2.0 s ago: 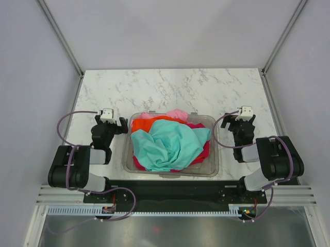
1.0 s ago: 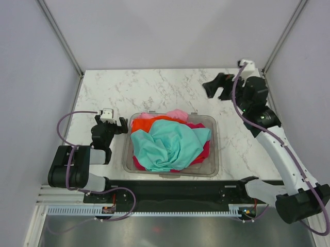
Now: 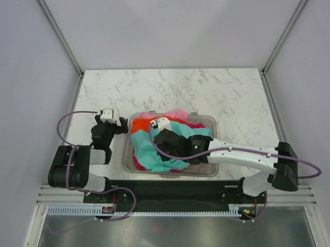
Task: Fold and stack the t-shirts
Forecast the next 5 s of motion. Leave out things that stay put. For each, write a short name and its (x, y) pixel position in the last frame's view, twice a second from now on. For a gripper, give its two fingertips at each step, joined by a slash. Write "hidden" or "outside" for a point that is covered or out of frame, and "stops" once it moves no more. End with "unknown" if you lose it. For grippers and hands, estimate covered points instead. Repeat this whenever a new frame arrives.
teal t-shirt: (169, 145) (181, 101) (238, 130) (215, 122) (276, 91) (263, 113) (250, 126) (244, 128) (242, 129) (239, 131) (188, 106)
clear plastic bin: (171, 145) (171, 145) (171, 145) (171, 145) (171, 145) (174, 142) (151, 114) (120, 96) (101, 89) stops
crimson t-shirt: (173, 148) (173, 148) (173, 148) (173, 148) (173, 148) (175, 146) (153, 116) (122, 95) (102, 88) stops
orange t-shirt: (152, 128) (152, 128) (152, 128) (152, 128) (152, 128) (153, 127) (125, 108) (96, 101) (79, 97) stops
light pink t-shirt: (166, 116) (166, 116) (166, 116) (166, 116) (166, 116) (167, 115) (134, 96) (93, 88) (71, 90) stops
robot's left gripper: (111, 117)/(127, 118) (111, 117)/(127, 118) (111, 117)/(127, 118) (93, 88)/(109, 82) (111, 120)/(124, 114) (133, 138)/(133, 138) (114, 123)/(114, 123) (95, 120)/(95, 119) (82, 115)/(82, 115) (86, 120)/(79, 106) (83, 121)/(83, 104)
robot's right gripper: (158, 152)/(159, 151) (221, 73)/(221, 73) (270, 105)/(270, 105) (185, 94)/(185, 94) (311, 44)/(311, 44) (280, 82)/(280, 82) (258, 99)/(258, 99) (248, 106)/(248, 106) (242, 110)/(242, 110) (235, 112)/(235, 112) (190, 70)/(190, 70)

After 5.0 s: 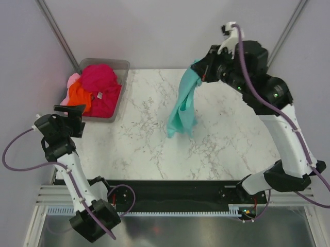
teal t-shirt: (184, 104) (176, 114) (180, 128) (180, 132) (180, 132) (180, 132) (179, 132) (175, 131) (160, 129) (160, 129) (161, 117)
robot's left gripper: (84, 122)/(84, 105) (96, 134)/(104, 121) (107, 141)/(116, 130) (123, 151)/(135, 142) (141, 92)/(153, 86) (154, 89)/(163, 85) (164, 91)/(166, 91) (146, 91)/(146, 91) (136, 102)/(136, 102) (137, 105)/(137, 105) (138, 65)/(138, 65)
robot's right gripper: (194, 65)/(194, 65) (221, 118)/(239, 124) (205, 120)/(223, 126) (202, 131)/(219, 134) (214, 121)/(230, 127) (210, 121)/(226, 126) (212, 126)/(228, 131) (220, 125)/(236, 133) (214, 118)/(226, 126) (205, 102)/(212, 107) (210, 71)/(210, 71)

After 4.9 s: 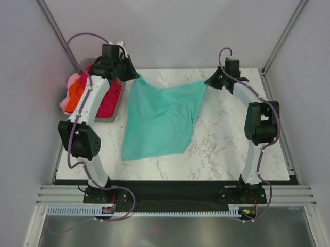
teal t-shirt: (160, 118) (168, 111) (172, 114) (171, 115) (171, 115) (171, 115) (171, 115) (177, 113) (194, 122) (190, 131) (185, 125)
robot's left gripper: (139, 76)/(139, 76) (118, 74)/(118, 74) (126, 135)/(126, 135) (127, 136)/(127, 136) (128, 136)/(128, 136) (128, 136)/(128, 136) (128, 136)/(128, 136) (121, 114)/(121, 114) (94, 94)/(94, 94) (126, 61)/(126, 61) (134, 91)/(145, 85)
robot's right gripper: (207, 83)/(207, 83) (246, 65)/(258, 69) (242, 114)/(257, 124) (200, 141)/(213, 145) (193, 148)/(204, 149) (197, 151)/(205, 153) (203, 154)/(203, 154) (224, 110)/(224, 110) (298, 92)/(298, 92) (273, 48)/(273, 48) (219, 68)/(234, 69)

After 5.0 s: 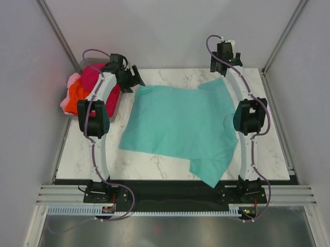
teal t-shirt: (185, 125) (187, 119) (187, 119) (187, 119) (187, 119) (186, 119) (186, 120) (185, 116) (185, 109) stops
robot's left gripper: (134, 91)/(145, 85) (130, 107)/(143, 101) (118, 147)/(129, 141) (123, 146)/(129, 142) (126, 141)/(126, 141) (123, 140)/(123, 140) (123, 141)/(123, 141) (127, 140)/(127, 140) (130, 115)/(130, 115) (136, 109)/(136, 108) (123, 110)/(133, 105)
robot's right gripper: (217, 69)/(233, 69) (215, 89)/(232, 93) (204, 131)/(219, 134) (207, 144)/(223, 147) (204, 162)/(220, 164) (206, 172)/(219, 178) (212, 173)/(212, 173) (221, 152)/(221, 152) (224, 120)/(224, 120) (224, 110)/(224, 110) (230, 107)/(245, 114)

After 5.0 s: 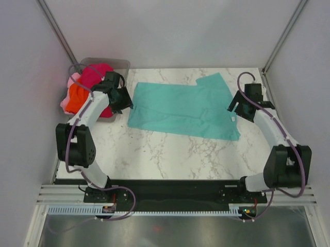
teal t-shirt: (186, 109) (186, 109) (186, 110) (188, 114) (187, 123) stops
robot's left gripper: (122, 113)/(132, 108) (123, 130)/(134, 124) (132, 124)/(132, 124) (129, 131)/(129, 131) (128, 150)/(136, 143) (120, 135)/(130, 132) (119, 137)/(129, 134) (119, 131)/(127, 127) (131, 95)/(139, 93) (131, 101)/(139, 99) (133, 102)/(136, 102)
robot's right gripper: (230, 110)/(245, 117) (224, 135)/(236, 143) (232, 136)/(233, 138) (239, 140)/(239, 140) (236, 138)/(246, 149) (220, 85)/(232, 92) (210, 80)/(220, 83) (214, 84)/(214, 84) (217, 91)/(217, 91) (217, 92)/(217, 92) (219, 94)/(219, 94)

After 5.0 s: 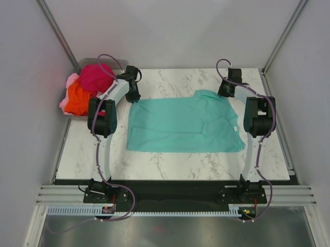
teal t-shirt: (186, 124) (184, 124) (184, 125) (184, 131) (184, 133) (184, 133) (183, 127) (185, 115) (183, 116) stops
robot's left gripper: (133, 102)/(136, 102) (135, 101)/(135, 101) (132, 104)/(132, 104) (130, 117)/(130, 117) (126, 125)/(135, 124) (128, 121)/(140, 121) (134, 130)/(144, 129) (163, 148)/(173, 147) (158, 175)/(170, 174) (153, 159)/(166, 158) (149, 153)/(159, 151)
robot's right gripper: (219, 94)/(219, 94) (219, 93)/(219, 93) (221, 97)/(221, 97) (225, 113)/(225, 113) (229, 129)/(235, 131) (218, 131)/(227, 136) (212, 123)/(222, 130) (195, 81)/(203, 86) (183, 78)/(192, 82) (189, 81)/(202, 84) (197, 145)/(207, 148)

